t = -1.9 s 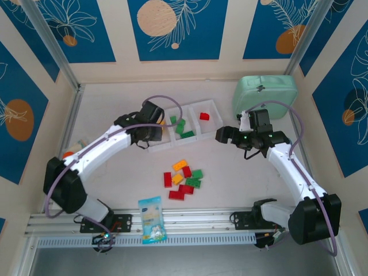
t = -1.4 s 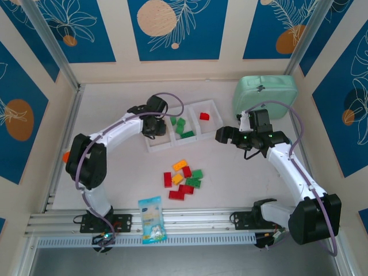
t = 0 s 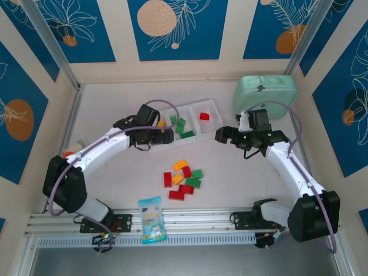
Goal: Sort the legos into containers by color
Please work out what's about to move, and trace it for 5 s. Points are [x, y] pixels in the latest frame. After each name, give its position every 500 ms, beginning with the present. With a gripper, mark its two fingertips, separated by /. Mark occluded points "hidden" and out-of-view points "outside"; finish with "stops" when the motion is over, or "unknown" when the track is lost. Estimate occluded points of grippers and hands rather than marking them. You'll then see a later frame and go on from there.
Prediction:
long red lego brick: [168, 179] [168, 179] [168, 179] [163, 181] [160, 182] [160, 182] [159, 184] [157, 185] [171, 161] [194, 127] [209, 121]
robot's left gripper: [151, 139]/[170, 138] [152, 168]/[167, 169] [158, 175]/[171, 176] [156, 174]/[168, 175] [154, 176]/[161, 176] [149, 176]/[162, 175] [152, 184]/[163, 180] [153, 184]/[158, 182] [166, 168]/[171, 167] [197, 119]/[202, 119] [208, 116]/[216, 115]
robot's right gripper: [218, 137]/[234, 141] [217, 138]/[233, 142] [217, 138]/[232, 142] [217, 138]/[232, 142] [216, 138]/[232, 142] [216, 138]/[232, 142] [216, 138]/[232, 142] [216, 138]/[232, 142] [216, 138]/[232, 142] [228, 133]/[245, 138] [231, 136]/[249, 141]

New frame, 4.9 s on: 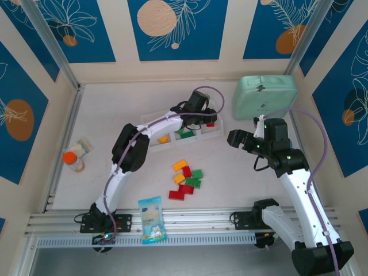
small green lego brick: [197, 174] [197, 174] [197, 174] [197, 174] [197, 174] [202, 171] [203, 169] hidden hidden hidden [182, 129]
robot's left gripper: [209, 118]/[214, 117] [205, 115]/[220, 114] [188, 122]/[206, 124] [158, 146]/[177, 150] [136, 153]/[154, 157] [129, 159]/[148, 162] [126, 159]/[145, 163] [122, 160]/[142, 164] [115, 158]/[137, 162] stops
robot's right gripper: [231, 136]/[249, 141] [229, 137]/[246, 142] [215, 145]/[233, 150] [194, 167]/[210, 168] [192, 173]/[203, 172] [199, 168]/[208, 167] [199, 168]/[211, 167] [201, 167]/[210, 165] [190, 131]/[198, 130] [183, 124]/[190, 123] [179, 125]/[188, 125]

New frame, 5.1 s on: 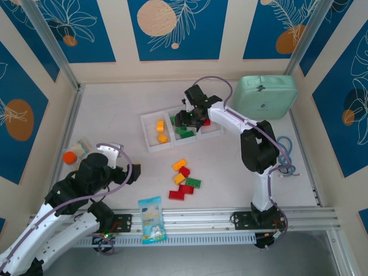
robot's left gripper: [117, 158]/[138, 164] [119, 158]/[140, 164] [142, 166]/[161, 170] [172, 167]/[190, 174] [179, 174]/[193, 183] [176, 175]/[187, 182] [172, 175]/[183, 181] [169, 177]/[175, 180] [164, 173]/[170, 176] [148, 142]/[154, 142] [152, 129]/[158, 130]
robot's right gripper: [179, 125]/[189, 125] [178, 129]/[188, 129] [185, 126]/[204, 127] [218, 131]/[236, 137] [217, 136]/[234, 142] [216, 136]/[233, 142] [216, 136]/[233, 142] [216, 136]/[233, 142] [216, 135]/[233, 142] [218, 135]/[234, 141] [221, 134]/[237, 141]

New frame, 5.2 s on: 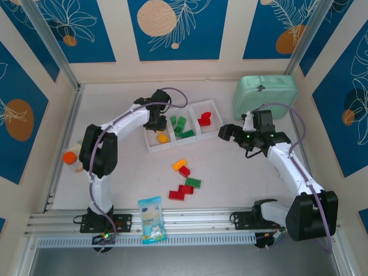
small red lego brick: [185, 171] [185, 171] [185, 171] [185, 171] [185, 171] hidden hidden hidden hidden [203, 110] hidden
robot's left gripper: [153, 127]/[159, 127] [152, 121]/[158, 121] [150, 125]/[159, 125] [149, 118]/[164, 117] [131, 138]/[152, 137] [103, 154]/[124, 153] [103, 157]/[125, 156] [105, 158]/[127, 158] [117, 158]/[138, 160] [129, 162]/[148, 165] [133, 162]/[151, 167]
robot's right gripper: [221, 134]/[237, 141] [220, 135]/[235, 142] [219, 136]/[234, 143] [215, 140]/[230, 145] [189, 157]/[206, 154] [179, 180]/[191, 169] [184, 180]/[192, 170] [182, 174]/[186, 169] [183, 142]/[187, 138] [207, 110]/[213, 109] [205, 111]/[210, 111]

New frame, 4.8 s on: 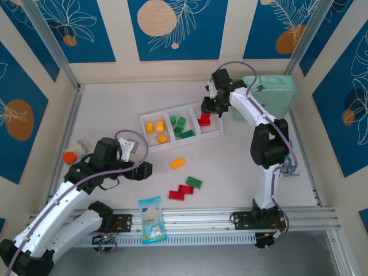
long green lego brick: [194, 183] [194, 183] [194, 183] [194, 183] [194, 183] hidden hidden [191, 182] [188, 181] [187, 179] [190, 159]
robot's right gripper: [205, 112]/[211, 112] [202, 113]/[208, 113] [196, 114]/[207, 116] [193, 116]/[209, 119] [185, 155]/[201, 145] [201, 190]/[206, 170] [198, 197]/[198, 178] [197, 192]/[197, 177] [196, 188]/[197, 175] [195, 180]/[195, 176] [197, 167]/[198, 163]

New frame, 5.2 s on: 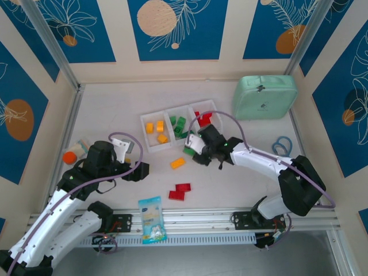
long green lego brick: [191, 152] hidden hidden hidden [186, 130] hidden hidden [187, 128] [187, 128] hidden hidden
long yellow lego brick: [178, 163] [178, 163] [178, 163] [178, 163] [178, 163] [178, 163] [178, 163] [178, 163] [177, 164] [175, 157] [172, 142]
robot's right gripper: [197, 156]/[199, 153] [189, 126]/[192, 124] [188, 129]/[192, 128] [183, 131]/[192, 130] [182, 129]/[193, 129] [178, 146]/[192, 142] [174, 165]/[191, 158] [170, 167]/[186, 156] [172, 167]/[182, 158] [174, 165]/[182, 158] [168, 143]/[177, 137]

